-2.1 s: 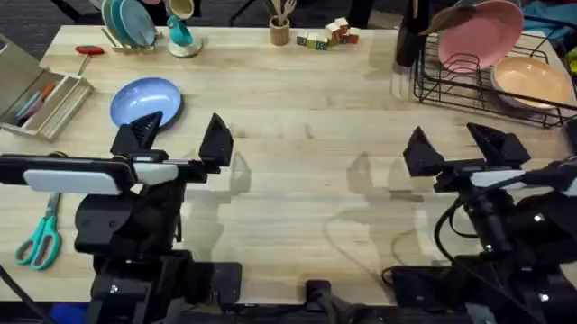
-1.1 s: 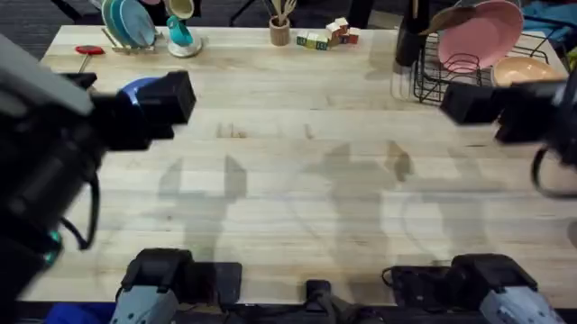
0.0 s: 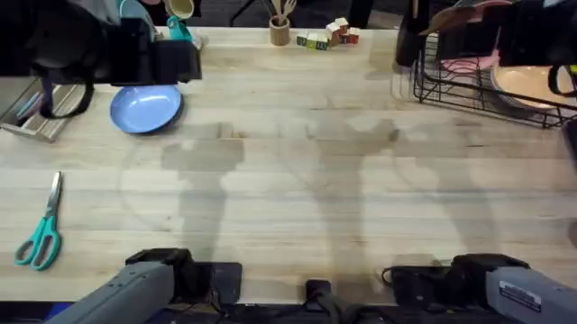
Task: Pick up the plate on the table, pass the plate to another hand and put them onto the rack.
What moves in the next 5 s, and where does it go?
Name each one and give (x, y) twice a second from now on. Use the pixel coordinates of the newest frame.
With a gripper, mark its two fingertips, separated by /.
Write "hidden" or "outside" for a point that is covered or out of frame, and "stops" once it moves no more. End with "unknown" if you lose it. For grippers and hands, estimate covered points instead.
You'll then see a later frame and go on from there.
blue plate: (146, 104) (146, 104) (146, 104) (146, 104) (146, 104) (151, 105) (156, 105) (172, 106) (196, 97) (226, 81) (254, 76)
robot's left gripper: (118, 75)/(180, 72) (68, 103)/(122, 81) (68, 121)/(111, 95) (92, 131)/(129, 108) (107, 140)/(140, 118) (114, 135)/(139, 118) (129, 123)/(130, 122) (146, 124)/(146, 124) (159, 91)/(159, 91) (186, 69)/(186, 69) (222, 62)/(222, 62)
robot's right gripper: (445, 46)/(503, 45) (445, 47)/(503, 46) (445, 47)/(503, 46) (445, 47)/(503, 46) (445, 47)/(503, 46) (445, 47)/(503, 46) (445, 47)/(503, 46) (445, 47)/(503, 46) (445, 47)/(503, 46) (445, 46)/(503, 45) (419, 39)/(465, 40)

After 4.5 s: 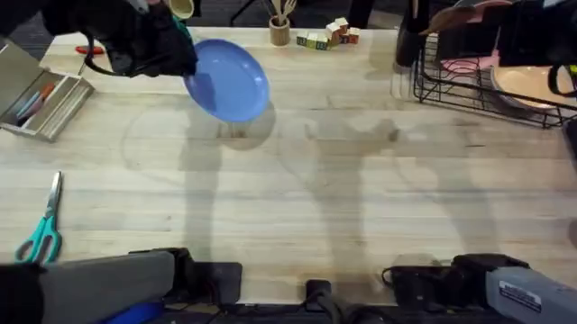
blue plate: (226, 81) (254, 76) (281, 70) (288, 69) (290, 69) (292, 69) (291, 73) (292, 79) (315, 71) (385, 31) (475, 2)
robot's left gripper: (186, 69)/(186, 69) (222, 62)/(222, 62) (242, 58)/(242, 57) (247, 57)/(247, 57) (249, 57)/(249, 57) (249, 58)/(249, 58) (248, 60)/(249, 60) (231, 72)/(269, 46) stops
robot's right gripper: (445, 46)/(503, 45) (419, 39)/(465, 40) (408, 28)/(445, 40) (397, 30)/(431, 47) (332, 62)/(365, 70) (321, 68)/(344, 73) (333, 71)/(333, 71) (333, 69)/(333, 69) (343, 63)/(343, 63) outside outside

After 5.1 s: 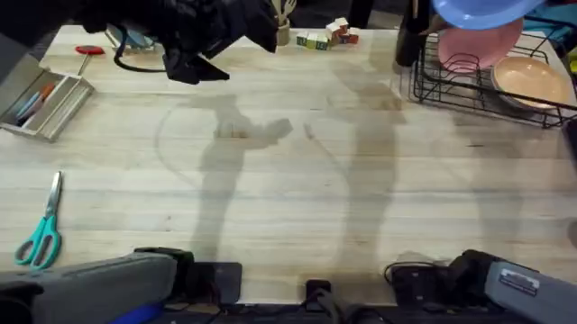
blue plate: (488, 1) hidden hidden (552, 3) (527, 12) (499, 23) (481, 38) (477, 43) stops
robot's left gripper: (228, 72)/(268, 46) (228, 70)/(268, 43) (228, 70)/(268, 43) (228, 70)/(268, 43) (228, 71)/(268, 44) (227, 71)/(268, 44) (227, 71)/(268, 44) (227, 71)/(268, 44) (227, 71)/(268, 44) (227, 69)/(267, 42) (220, 59)/(263, 38)
robot's right gripper: outside outside outside outside outside outside (504, 3)/(504, 3) (493, 17)/(498, 7) (516, 7)/outside outside outside

